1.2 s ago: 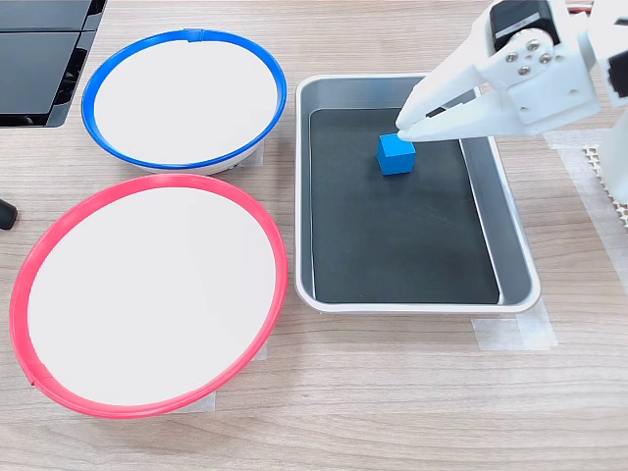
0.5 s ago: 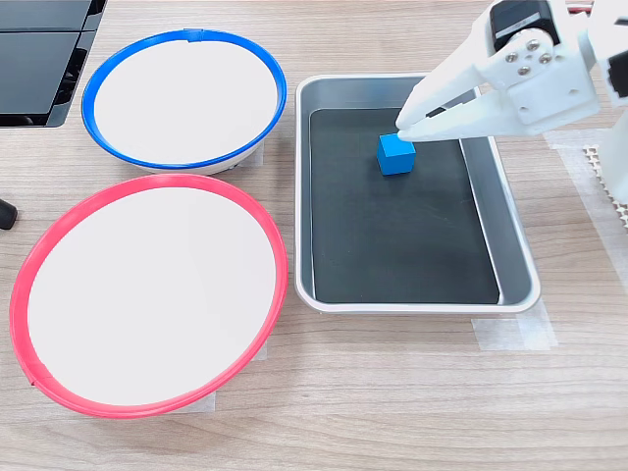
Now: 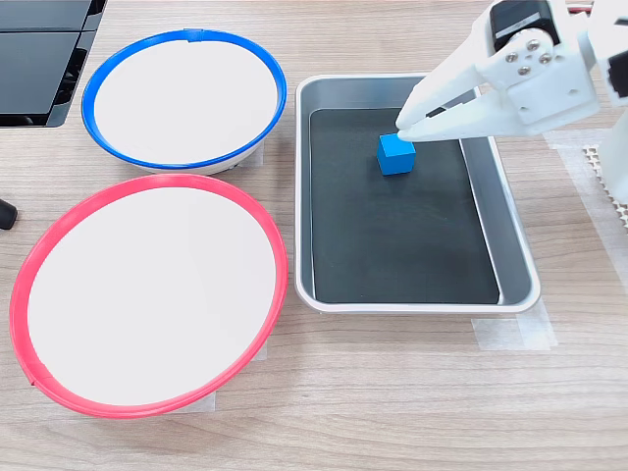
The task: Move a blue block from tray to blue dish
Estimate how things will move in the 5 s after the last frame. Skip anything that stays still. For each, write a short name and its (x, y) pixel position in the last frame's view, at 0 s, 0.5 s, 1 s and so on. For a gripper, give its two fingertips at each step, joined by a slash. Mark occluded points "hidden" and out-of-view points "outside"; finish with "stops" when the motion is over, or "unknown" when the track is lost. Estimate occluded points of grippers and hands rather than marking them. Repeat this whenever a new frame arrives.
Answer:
blue block: (395, 154) (395, 154) (395, 154) (395, 154) (395, 154) (361, 146) (274, 127) (186, 107) (172, 129) (169, 133) (169, 133)
white robot gripper: (397, 126)/(399, 135) (400, 131)/(403, 140) (403, 135)/(406, 145) (401, 141)/(410, 148) (380, 147)/(416, 143) (334, 144)/(385, 135) (250, 127)/(298, 120) (166, 111)/(211, 106) outside outside (409, 145)/(411, 155)

